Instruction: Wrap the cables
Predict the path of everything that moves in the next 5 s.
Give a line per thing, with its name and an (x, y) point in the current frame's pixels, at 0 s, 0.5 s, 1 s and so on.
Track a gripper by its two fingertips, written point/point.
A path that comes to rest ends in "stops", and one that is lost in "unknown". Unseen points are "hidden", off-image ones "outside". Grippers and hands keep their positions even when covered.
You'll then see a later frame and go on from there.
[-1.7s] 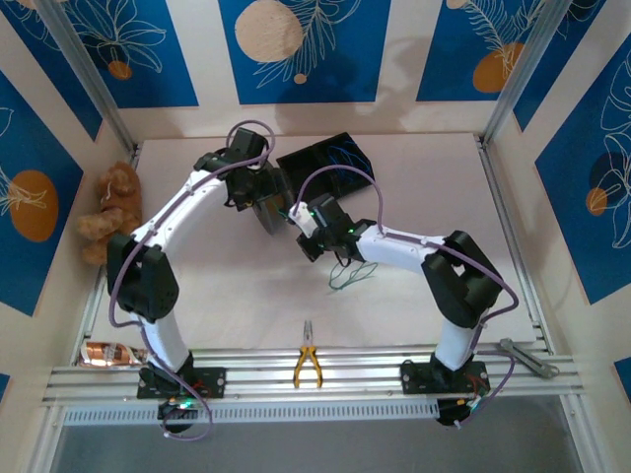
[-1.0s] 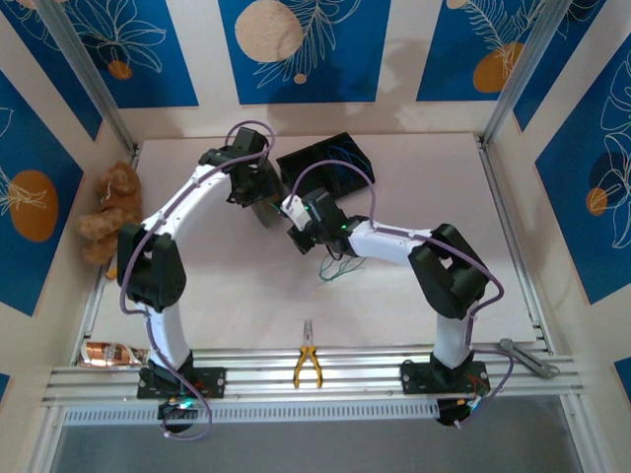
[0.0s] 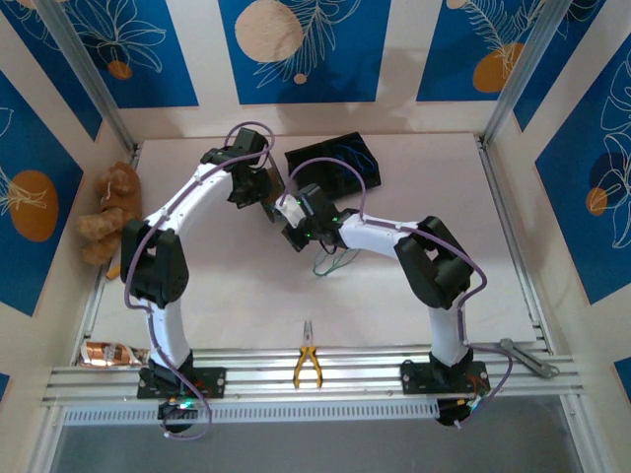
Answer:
dark grey spool with cardboard core: (266, 187) (263, 159) (266, 137) (280, 130) (289, 138) (294, 168) (299, 196) (292, 194) (289, 187) (287, 180) (283, 168)
green cable: (322, 249) (309, 234) (303, 216) (317, 217) (329, 214) (339, 196) (341, 187) (332, 195) (325, 206) (318, 217) (313, 216)
robot's left gripper: (259, 197)/(260, 196) (253, 182)/(254, 182) (249, 160)/(250, 159) (263, 155)/(264, 155) (273, 158)/(274, 157) (268, 191)/(269, 191) (276, 215)/(277, 215) (265, 199)/(266, 199) (261, 186)/(262, 187) (263, 190)/(264, 190) (268, 187)/(270, 186)
robot's right gripper: (286, 231)/(286, 230) (287, 228)/(303, 207) (329, 195)/(346, 190) (344, 205)/(357, 213) (346, 214)/(347, 214) (373, 175)/(373, 175) (358, 157)/(358, 157) (319, 176)/(319, 176) (283, 209)/(284, 209) (282, 225)/(282, 225) (285, 225)/(285, 225)

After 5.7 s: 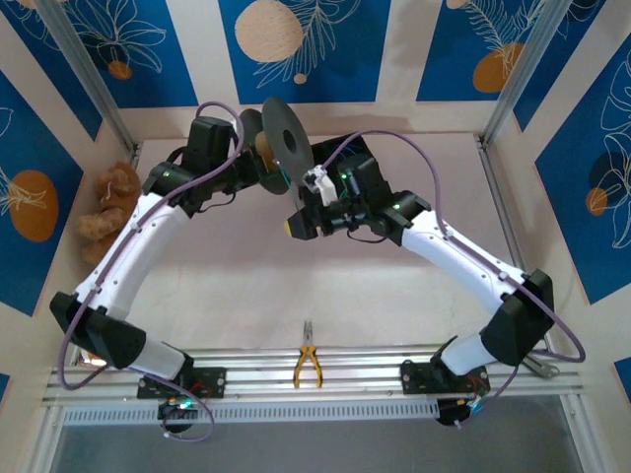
dark grey spool with cardboard core: (276, 146) (277, 148) (278, 150) (282, 153) (290, 153) (295, 154) (297, 156) (290, 140) (276, 135) (269, 155) (304, 208)
green cable: (306, 201) (304, 204) (304, 210) (306, 214) (309, 218) (310, 221) (311, 222) (326, 210) (338, 199) (348, 199) (376, 218)
robot's left gripper: (261, 167)/(262, 167) (263, 171)/(264, 171) (260, 173)/(262, 173) (264, 176)/(266, 176) (270, 174)/(271, 174) (273, 175)/(275, 175) (274, 175)/(275, 175) (272, 176)/(273, 176) (251, 158)/(252, 158) (234, 171)/(235, 171) (283, 222)/(284, 222)
robot's right gripper: (286, 228)/(299, 222) (300, 197)/(324, 196) (351, 183)/(366, 191) (359, 188)/(365, 196) (351, 202)/(358, 210) (354, 217)/(361, 230) (344, 226)/(350, 238) (351, 235)/(351, 236) (400, 233)/(400, 233) (436, 220)/(436, 221) (472, 210)/(472, 211)

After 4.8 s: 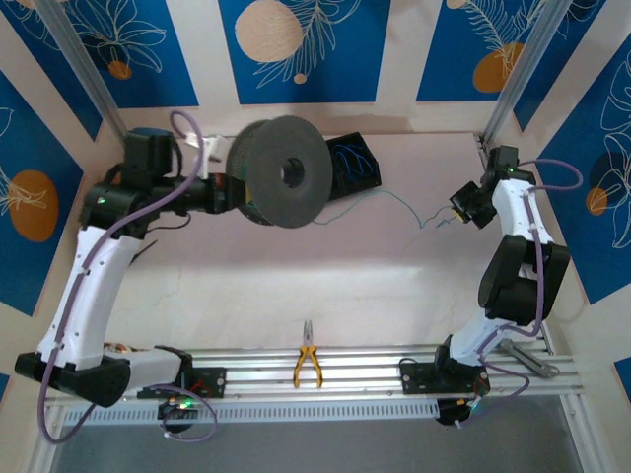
dark grey spool with cardboard core: (279, 171) (305, 227) (279, 225) (263, 208) (254, 186) (232, 173) (215, 159) (213, 144) (212, 128) (236, 141) (265, 161)
green cable: (360, 203) (380, 219) (370, 205) (355, 193) (336, 187) (316, 190) (300, 193) (294, 200) (289, 207) (303, 206) (323, 203)
robot's left gripper: (252, 192)/(253, 192) (275, 233)/(276, 234) (255, 224)/(256, 225) (239, 213)/(240, 214) (238, 194)/(239, 195) (209, 180)/(211, 181) (185, 168)/(186, 168) (177, 149)/(178, 149) (191, 146)/(193, 146) (212, 130)/(213, 129) (227, 163)/(227, 163)
robot's right gripper: (458, 214)/(458, 214) (479, 206)/(479, 207) (454, 184)/(454, 184) (442, 168)/(442, 168) (406, 162)/(406, 162) (364, 201)/(364, 201) (346, 217)/(346, 217) (339, 262)/(339, 262) (338, 284)/(338, 284) (363, 269)/(364, 269) (393, 252)/(393, 252)

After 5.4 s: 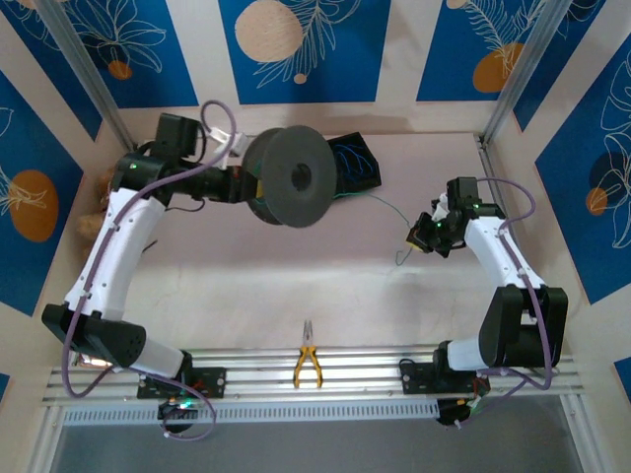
dark grey spool with cardboard core: (289, 176) (298, 218) (289, 229) (283, 219) (280, 201) (271, 181) (273, 178) (279, 180) (281, 179) (277, 174) (276, 170)
green cable: (338, 201) (346, 216) (342, 206) (327, 198) (300, 219) (285, 224) (286, 216) (293, 210) (296, 206) (290, 204) (287, 202)
robot's left gripper: (261, 190)/(262, 190) (272, 222)/(273, 223) (268, 228)/(268, 228) (268, 220)/(269, 221) (263, 200)/(264, 201) (246, 189)/(248, 190) (251, 192)/(252, 192) (258, 196)/(259, 195) (261, 197)/(262, 197) (255, 189)/(256, 189) (257, 190)/(258, 189)
robot's right gripper: (409, 242)/(409, 242) (417, 237)/(417, 237) (408, 206)/(408, 206) (366, 195)/(366, 195) (306, 242)/(307, 242) (287, 266)/(287, 266) (305, 260)/(305, 260) (331, 231)/(332, 231) (333, 222)/(333, 222) (318, 221)/(327, 224) (306, 217)/(319, 218)

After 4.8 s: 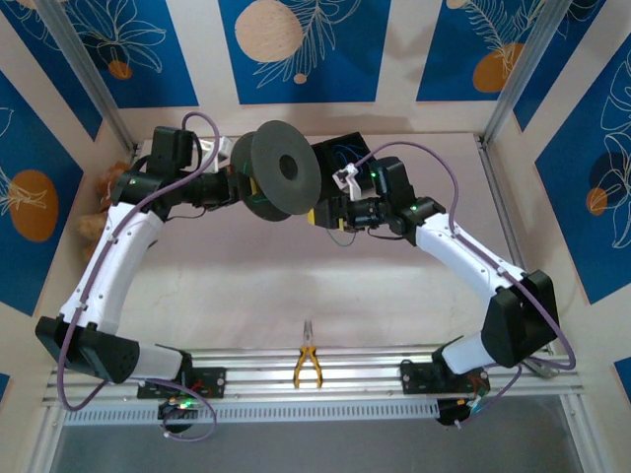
dark grey spool with cardboard core: (275, 171) (277, 171) (281, 178) (277, 181) (267, 182) (263, 177) (261, 166) (262, 166) (257, 166) (252, 153) (261, 150)
green cable: (287, 203) (290, 202) (287, 176) (276, 154) (272, 166) (277, 172) (276, 169) (277, 170) (270, 175) (265, 182) (272, 187)
robot's left gripper: (255, 190)/(256, 190) (257, 192)/(258, 191) (262, 198)/(263, 198) (258, 198)/(259, 198) (246, 200)/(247, 200) (240, 195)/(241, 195) (237, 186)/(239, 187) (238, 187)/(239, 187) (237, 188)/(238, 189) (224, 160)/(226, 160) (239, 172)/(240, 171)
robot's right gripper: (308, 219)/(320, 221) (305, 212)/(324, 211) (305, 197)/(325, 203) (310, 187)/(323, 199) (346, 177)/(352, 190) (345, 179)/(344, 207) (321, 197)/(321, 226) (308, 181)/(308, 204) (302, 195)/(302, 196) (289, 241)/(289, 242) (325, 234)/(325, 234)

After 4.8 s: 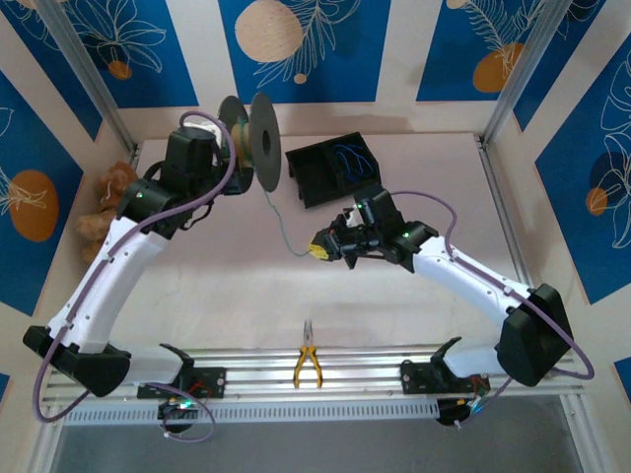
dark grey spool with cardboard core: (249, 143) (276, 163) (293, 195) (311, 227) (312, 229) (301, 236) (293, 249) (290, 253) (294, 223) (292, 190) (280, 171)
green cable: (263, 186) (283, 190) (300, 205) (314, 218) (305, 219) (298, 227) (290, 243) (284, 250) (292, 225) (290, 196) (281, 185)
robot's left gripper: (231, 165)/(232, 165) (255, 182)/(256, 182) (267, 210)/(268, 210) (287, 233)/(288, 233) (289, 232)/(290, 232) (279, 238)/(281, 238) (274, 247)/(275, 248) (271, 250)/(272, 250) (274, 228)/(275, 228) (266, 204)/(267, 204) (262, 194)/(263, 194)
robot's right gripper: (309, 248)/(309, 248) (346, 218)/(346, 219) (372, 190)/(373, 190) (358, 167)/(359, 167) (310, 179)/(310, 179) (300, 196)/(300, 195) (297, 221)/(297, 221) (288, 230)/(287, 225) (280, 236)/(279, 212) (331, 202)/(346, 185) (356, 214)/(361, 232)

